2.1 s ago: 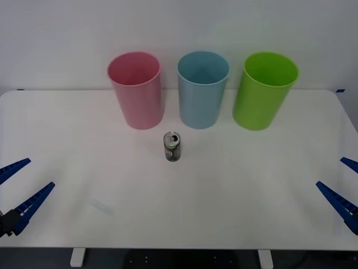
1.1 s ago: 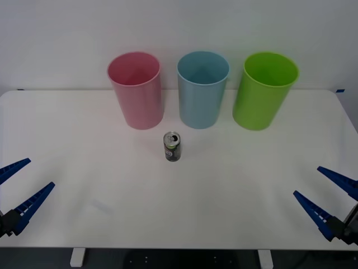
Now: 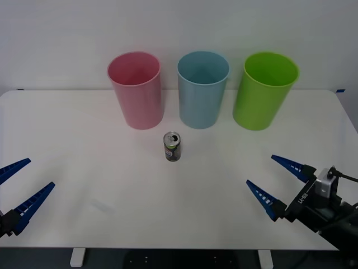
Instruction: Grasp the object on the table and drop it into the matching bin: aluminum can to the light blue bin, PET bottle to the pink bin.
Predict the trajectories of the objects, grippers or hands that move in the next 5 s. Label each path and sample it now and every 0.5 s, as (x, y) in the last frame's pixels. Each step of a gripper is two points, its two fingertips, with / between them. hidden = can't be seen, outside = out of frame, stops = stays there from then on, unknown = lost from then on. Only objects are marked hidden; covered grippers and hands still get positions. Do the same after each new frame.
robot's right gripper: (250, 181)/(272, 158) (226, 174)/(250, 154) (206, 173)/(231, 153) (195, 174)/(220, 154) (184, 170)/(209, 151) (175, 162)/(200, 145) (166, 156)/(191, 140) (160, 152)/(184, 137) (158, 151)/(182, 136) (166, 146)/(174, 141) (171, 140)/(173, 139)

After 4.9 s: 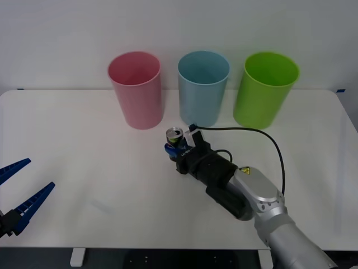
black aluminum soda can: (175, 145) (188, 142) (201, 134) (213, 120) (224, 99) (229, 76) (228, 56) (224, 41) (215, 37) (208, 36) hidden
robot's right gripper: (170, 141)/(171, 140) (182, 138)/(183, 137) (194, 132)/(196, 131) (204, 114)/(206, 114) (213, 94)/(215, 93) (219, 70)/(220, 69) (218, 49)/(219, 48) (214, 36)/(215, 35) (206, 32)/(208, 32) (201, 32)/(203, 32) (198, 33)/(207, 31)

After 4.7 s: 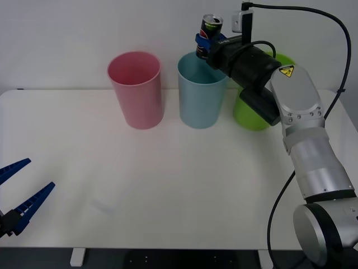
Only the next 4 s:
robot's right gripper: (202, 33)/(203, 32) (191, 35)/(212, 30) (190, 38)/(219, 31) (201, 51)/(228, 40) (215, 79)/(242, 61) (233, 113)/(257, 89) (258, 145)/(278, 116) (275, 166)/(294, 137) (278, 174)/(297, 146)

